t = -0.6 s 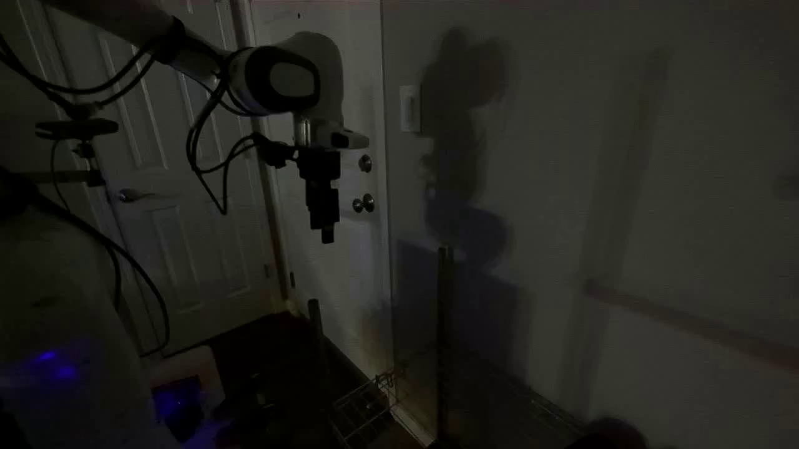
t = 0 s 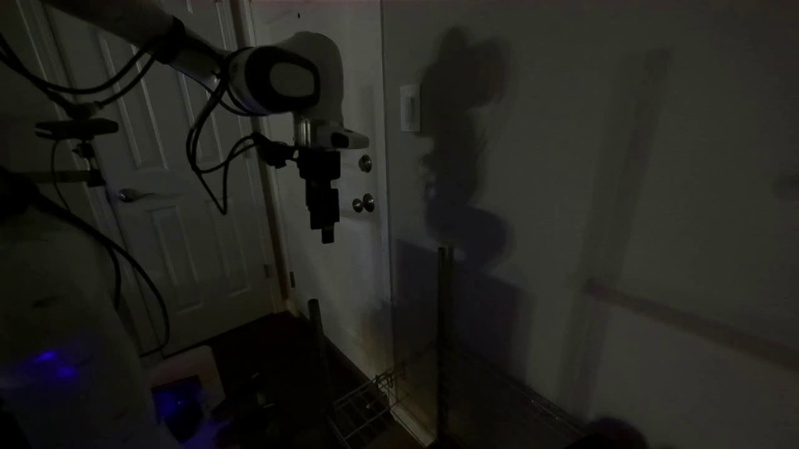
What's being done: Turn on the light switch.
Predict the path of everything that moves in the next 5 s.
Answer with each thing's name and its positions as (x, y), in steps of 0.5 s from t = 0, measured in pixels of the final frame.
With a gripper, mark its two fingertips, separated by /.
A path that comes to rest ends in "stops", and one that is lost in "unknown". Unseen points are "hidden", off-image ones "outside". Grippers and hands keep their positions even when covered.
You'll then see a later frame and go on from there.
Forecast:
gripper: (328, 242)/(317, 230) (344, 204)/(329, 199) (353, 143)/(333, 146) (350, 129)/(329, 133) (352, 131)/(331, 134) (361, 122)/(345, 127) (373, 118)/(368, 120) (390, 109)/(389, 109) (399, 104)/(399, 104) (402, 101)/(402, 101) (407, 102)/(407, 102)

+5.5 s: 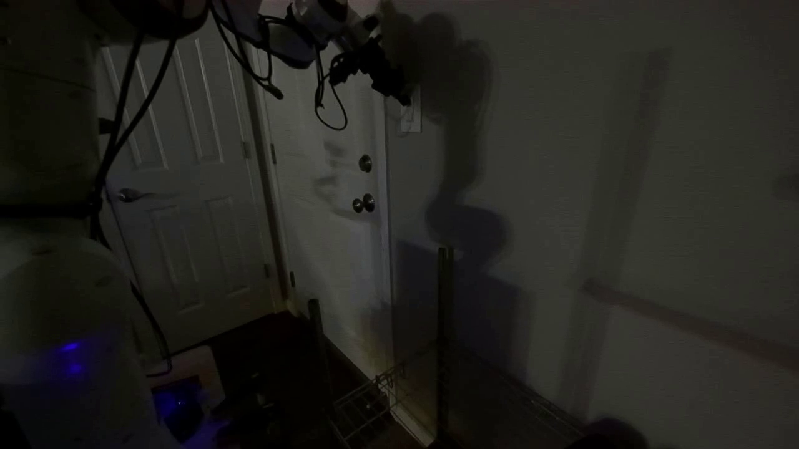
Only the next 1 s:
gripper: (408, 103)/(408, 103) (408, 110)/(408, 110) (375, 124)/(375, 124)

